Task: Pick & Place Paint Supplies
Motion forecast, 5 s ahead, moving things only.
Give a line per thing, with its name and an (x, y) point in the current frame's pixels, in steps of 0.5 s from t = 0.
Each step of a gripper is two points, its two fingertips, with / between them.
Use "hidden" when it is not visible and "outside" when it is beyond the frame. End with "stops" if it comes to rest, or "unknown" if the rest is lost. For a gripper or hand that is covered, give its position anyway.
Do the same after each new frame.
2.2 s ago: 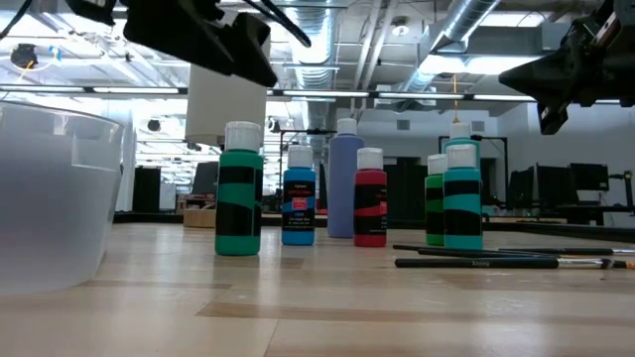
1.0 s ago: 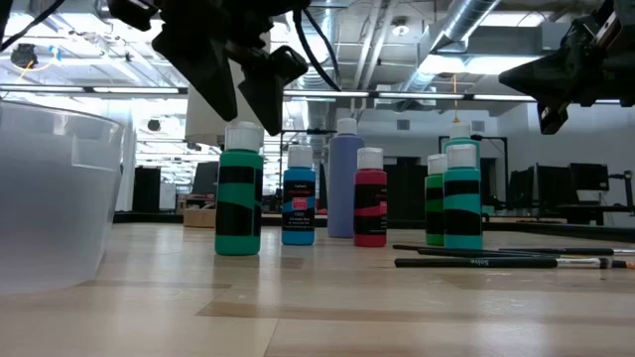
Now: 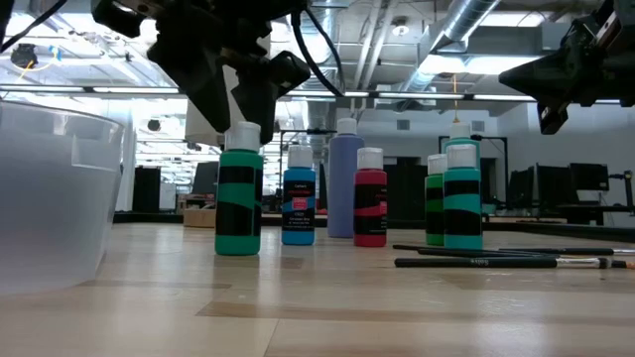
sea-green paint bottle: (239, 189) (240, 189) (228, 131) (138, 16) (10, 50) hidden hidden hidden hidden hidden hidden
robot's left gripper: (279, 127)/(247, 117) (273, 125)/(256, 120) (273, 65)/(257, 58) outside outside (37, 58)/outside (19, 67)/outside (10, 73)/outside (17, 75)/outside (105, 21)/outside (258, 34)/(246, 20)

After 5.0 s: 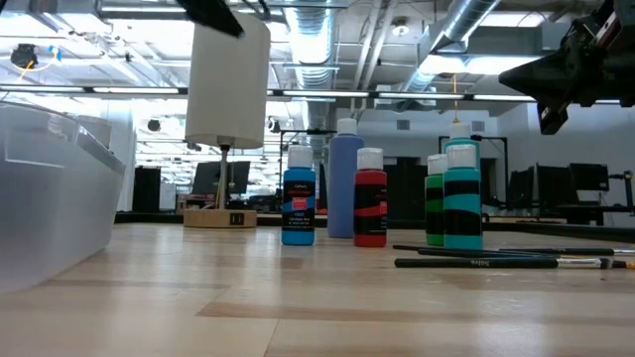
small blue paint bottle: (299, 196) (299, 196) (299, 196) (299, 196) (298, 196) (294, 195) (290, 194) (193, 119) (72, 26) (17, 117) (10, 164)
robot's left gripper: (258, 34)/(246, 20) (313, 83)/(303, 75) (323, 118)/(312, 113) (322, 130)/(309, 126) (320, 141)/(305, 137) (318, 146)/(305, 144) (311, 146)/(305, 145) (271, 26)/(263, 17) outside (83, 40)/(56, 26) (79, 74)/(48, 61)

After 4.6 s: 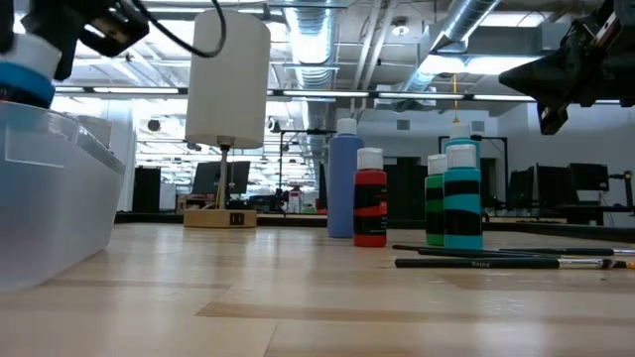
small blue paint bottle: (10, 144) (10, 169) (12, 188) stops
robot's left gripper: (79, 52)/(52, 39) (81, 74)/(45, 59) (83, 75)/(43, 57) (228, 6)/outside (309, 15)/(303, 2) (364, 54)/(364, 45) (416, 76)/(420, 72) (436, 114)/(442, 113) (448, 111)/(452, 108) (451, 146)/(455, 147) (450, 148)/(454, 148)

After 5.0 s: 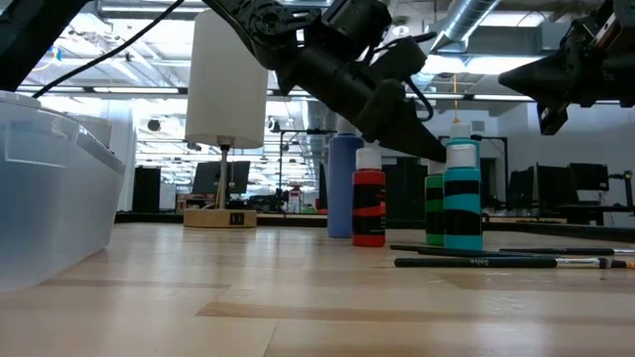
green paint bottle: (440, 201) (438, 180) (437, 159) (368, 134) (255, 107) (141, 80) (89, 109) (83, 156) (78, 174) (73, 178) (69, 179)
robot's left gripper: (450, 148)/(454, 148) (448, 152)/(450, 153) (451, 135)/(452, 134) (395, 22)/(394, 18) outside outside (145, 50)/(125, 38) (143, 101)/(121, 92) (147, 105)/(117, 93) (153, 84)/(123, 70) outside

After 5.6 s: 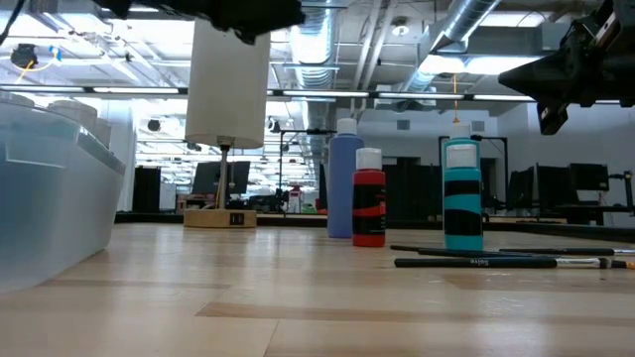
red paint bottle: (369, 198) (369, 198) (369, 198) (369, 198) (369, 198) (369, 198) (363, 183) (330, 107) hidden hidden hidden
robot's left gripper: (319, 14)/(317, 6) (364, 67)/(362, 62) (382, 105)/(385, 103) (382, 139)/(384, 140) (380, 143)/(382, 141) (378, 147)/(379, 146) (379, 145)/(379, 145) (361, 73)/(359, 69) outside outside outside

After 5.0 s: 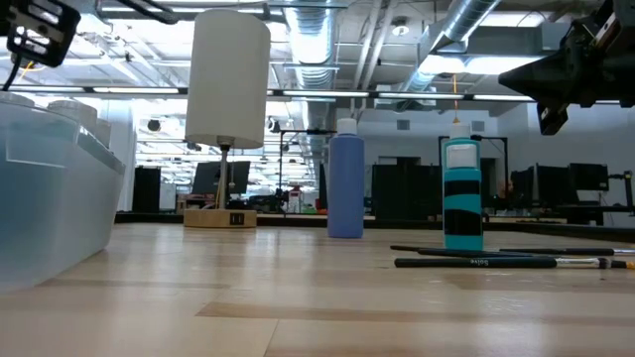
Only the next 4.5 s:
robot's left gripper: outside outside outside outside outside outside outside outside (404, 74)/(422, 61) (424, 60)/(444, 34)

